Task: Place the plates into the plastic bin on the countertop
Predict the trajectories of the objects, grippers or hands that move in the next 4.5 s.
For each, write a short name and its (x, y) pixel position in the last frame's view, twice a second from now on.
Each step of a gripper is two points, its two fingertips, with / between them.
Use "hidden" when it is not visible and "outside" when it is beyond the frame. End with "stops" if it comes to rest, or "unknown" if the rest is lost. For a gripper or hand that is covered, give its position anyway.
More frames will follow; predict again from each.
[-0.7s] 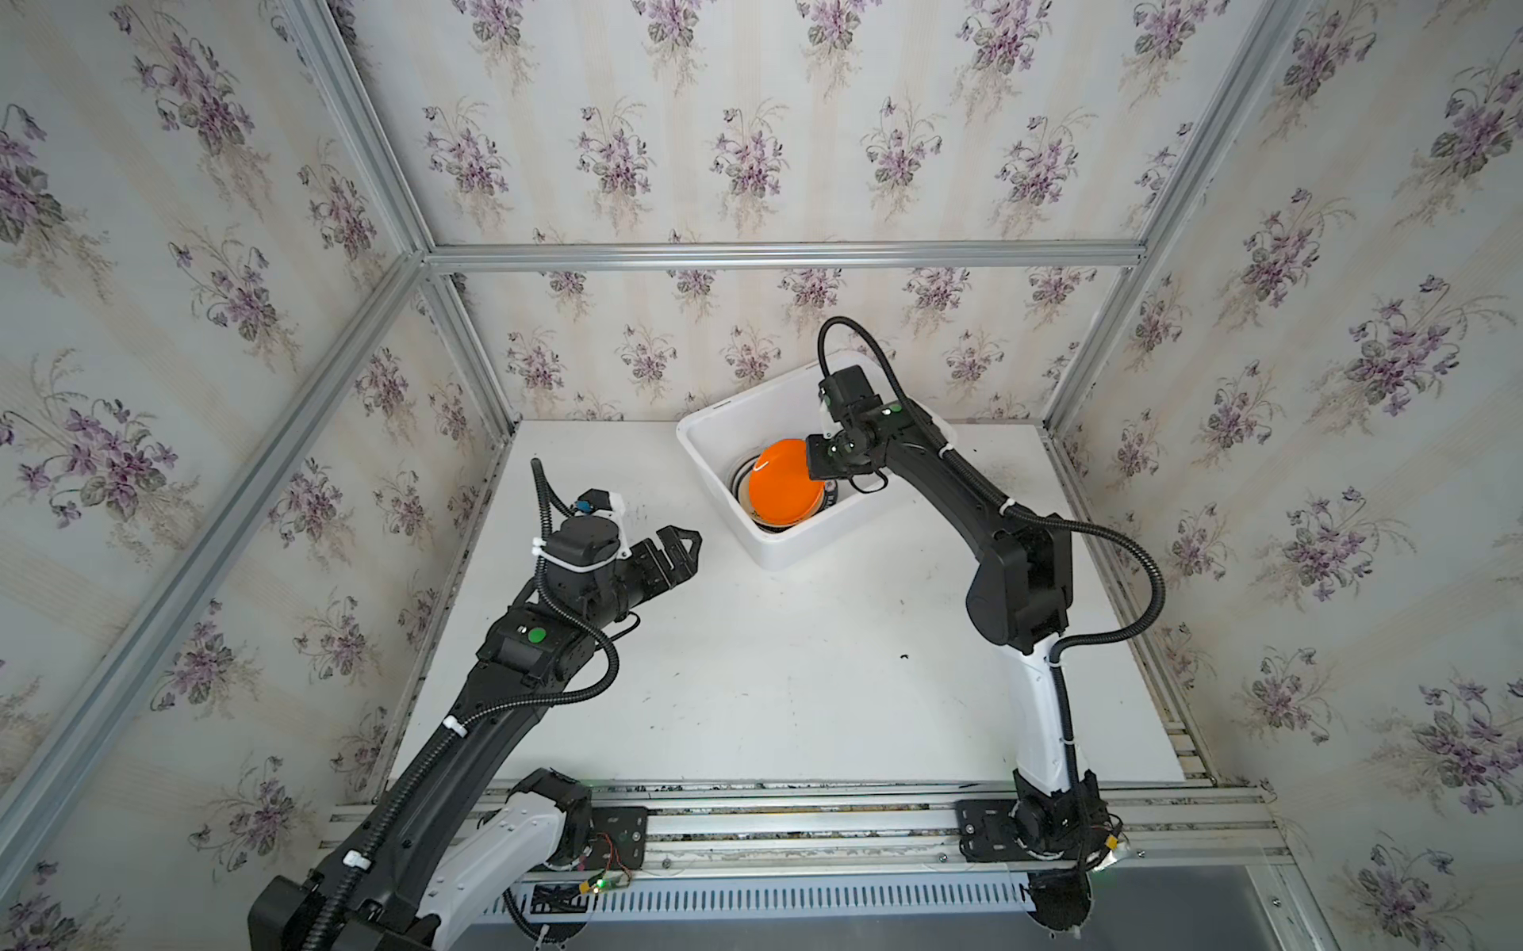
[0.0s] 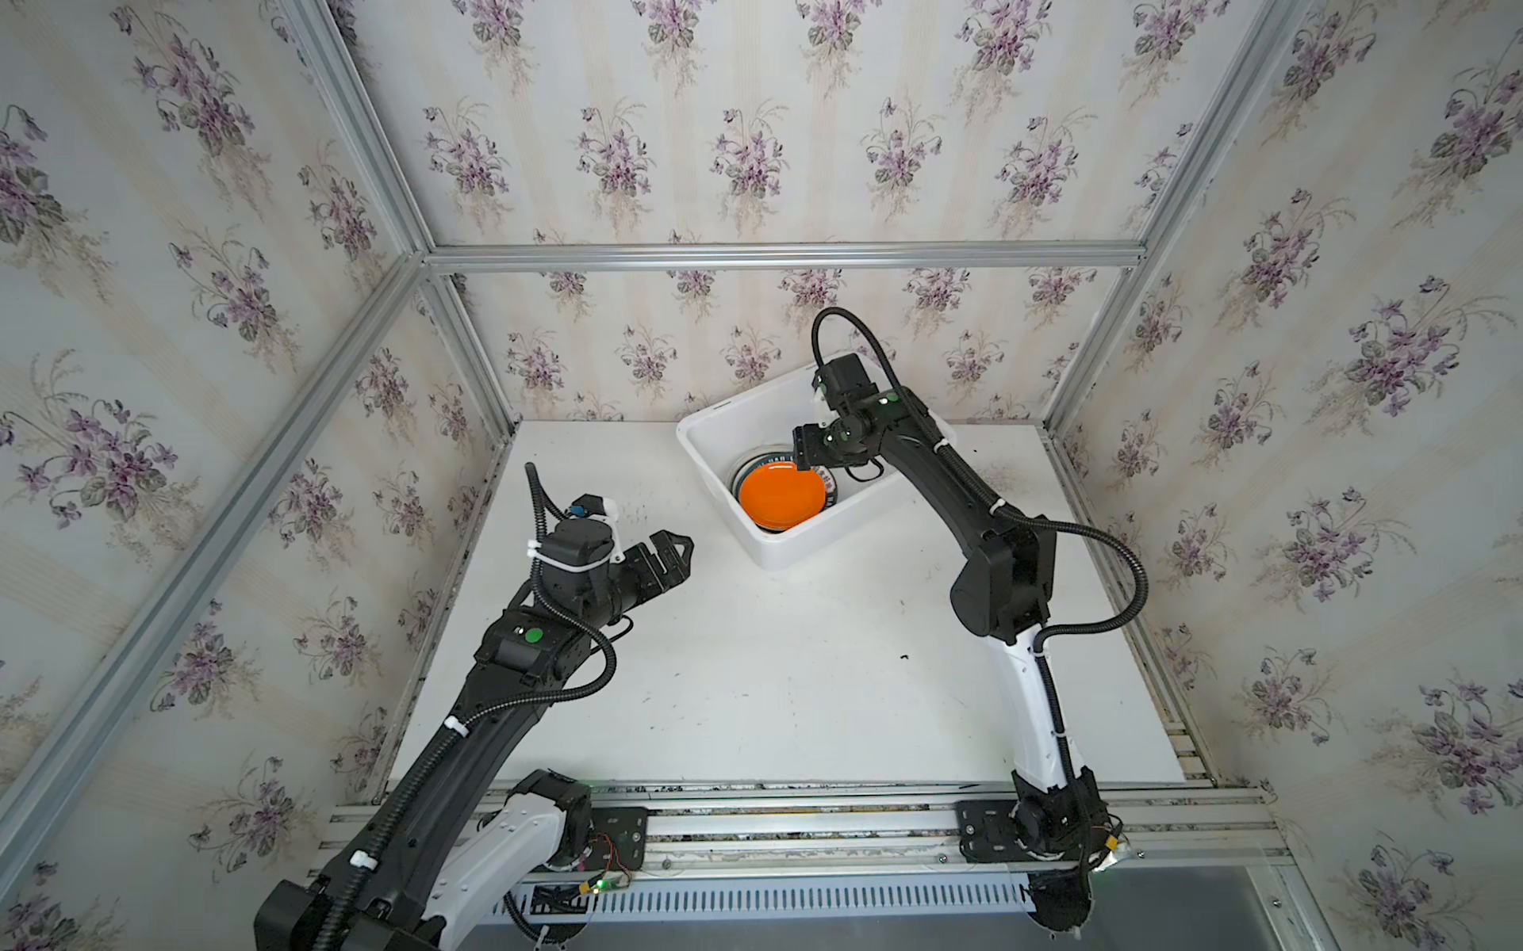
robot's left gripper: (642, 568)/(690, 542) (590, 564)/(646, 537) (546, 591)/(606, 562) (531, 613)/(595, 593) (542, 598)/(607, 584) (545, 578)/(609, 566) (556, 560)/(619, 553) (566, 544)/(626, 542) stops
robot's right gripper: (795, 455)/(834, 453) (849, 428)/(901, 420) (919, 494)/(981, 487) (945, 547)/(1007, 543) (969, 560)/(1031, 567) (977, 556)/(1036, 567) (973, 547)/(1032, 555) (963, 555)/(1020, 560) (953, 545)/(1012, 548) (953, 545)/(1012, 548)

